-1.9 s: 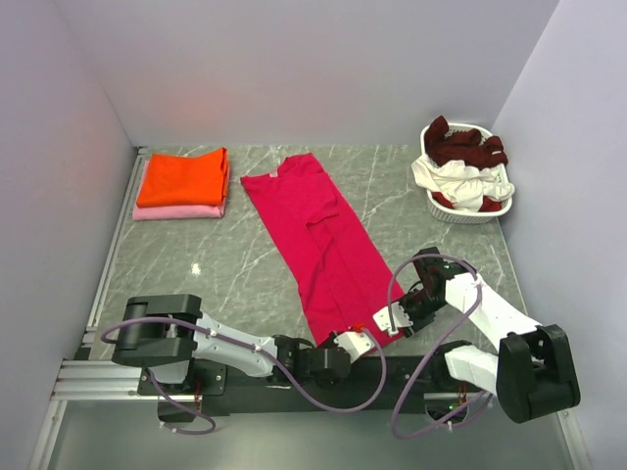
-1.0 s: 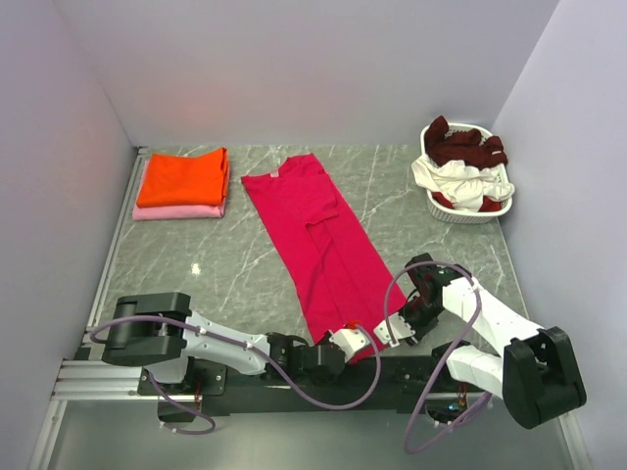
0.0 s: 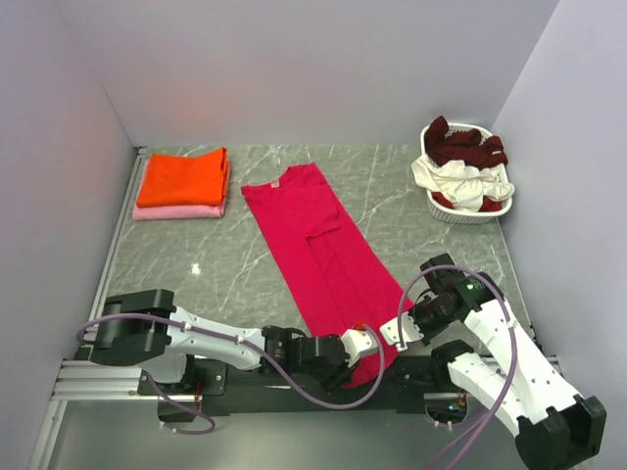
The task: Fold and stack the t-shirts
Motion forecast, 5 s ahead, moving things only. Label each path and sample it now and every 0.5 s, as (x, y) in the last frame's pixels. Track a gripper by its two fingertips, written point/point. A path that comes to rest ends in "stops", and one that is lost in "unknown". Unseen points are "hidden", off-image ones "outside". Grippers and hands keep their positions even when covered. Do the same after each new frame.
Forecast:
crimson t-shirt: (327, 263) (324, 260) (327, 263) (327, 263) (327, 263) (327, 263) (322, 255) (315, 234) (313, 228) stops
robot's left gripper: (349, 377)/(351, 380) (340, 349)/(342, 353) (345, 374)/(349, 383) (352, 371)/(359, 389) (348, 368)/(357, 389) (353, 369)/(354, 372) (337, 350)/(337, 350) (308, 258)/(308, 258) (292, 235)/(292, 235) (286, 231)/(286, 231) (285, 227)/(285, 227)
robot's right gripper: (413, 326)/(413, 326) (401, 304)/(401, 304) (406, 321)/(406, 321) (407, 321)/(407, 321) (407, 321)/(407, 321) (407, 321)/(407, 321) (394, 303)/(394, 303) (350, 222)/(350, 222) (341, 206)/(341, 206) (337, 203)/(337, 203) (337, 200)/(337, 200)

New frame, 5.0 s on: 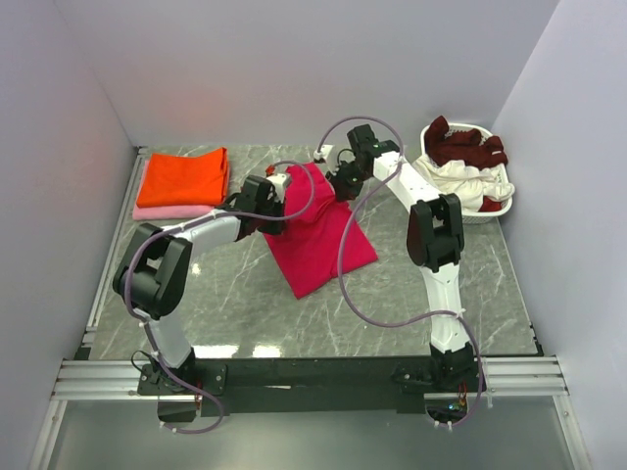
crimson t-shirt: (312, 227) (312, 227) (312, 227) (312, 227) (310, 228) (317, 233) (326, 237) (324, 230) (322, 214) (322, 208) (322, 208)
robot's left gripper: (284, 227)/(285, 227) (252, 186)/(280, 194) (303, 276)/(314, 302) (302, 271)/(311, 293) (300, 284)/(300, 284) (311, 327)/(311, 327) (296, 241)/(296, 241) (286, 212)/(286, 212) (291, 195)/(291, 195) (275, 155)/(299, 165) (272, 152)/(298, 159)
robot's right gripper: (337, 200)/(337, 200) (345, 201)/(352, 188) (376, 270)/(367, 250) (366, 261)/(359, 247) (366, 261)/(366, 261) (391, 310)/(391, 310) (370, 227)/(370, 227) (354, 200)/(354, 200) (356, 187)/(356, 187) (361, 168)/(372, 162) (361, 183)/(377, 178)

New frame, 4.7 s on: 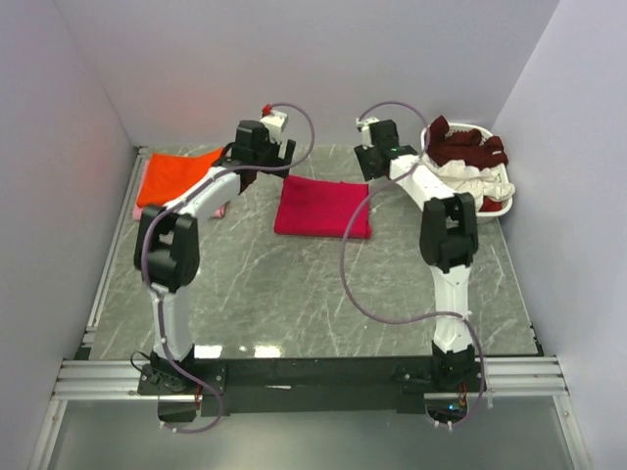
crimson t-shirt: (322, 208) (322, 208) (322, 208) (322, 208) (322, 208) (322, 208) (326, 210) (309, 205) (244, 184) (227, 183) (219, 171)
robot's left gripper: (263, 155)/(290, 165) (290, 196)/(302, 198) (303, 223)/(307, 223) (302, 221)/(309, 221) (271, 166)/(294, 165) (275, 194)/(293, 188) (300, 198)/(311, 194) (294, 202)/(294, 202) (236, 162)/(236, 162) (218, 155)/(218, 155) (208, 143)/(208, 143)
robot's right gripper: (368, 174)/(381, 169) (355, 202)/(356, 202) (339, 235)/(339, 235) (357, 239)/(357, 239) (373, 222)/(375, 221) (376, 224)/(382, 219) (381, 222)/(387, 218) (386, 220)/(392, 216) stops

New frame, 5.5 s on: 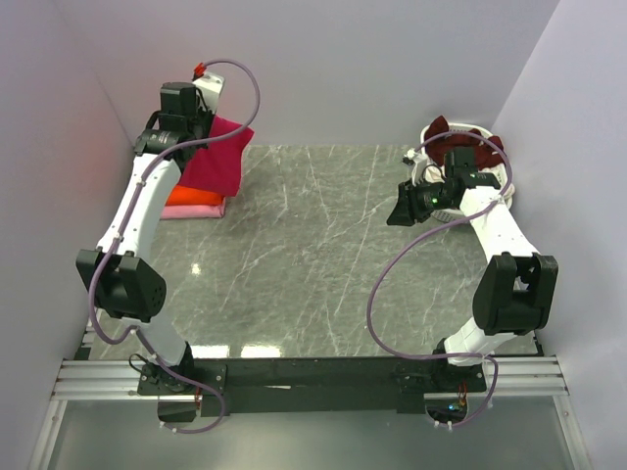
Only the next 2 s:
crimson t-shirt: (211, 158) (202, 156) (198, 168) (193, 169) (183, 171)
robot's left gripper: (198, 130)/(198, 130) (186, 128)/(186, 128) (183, 137)/(183, 137) (153, 134)/(170, 136) (127, 122)/(160, 112)

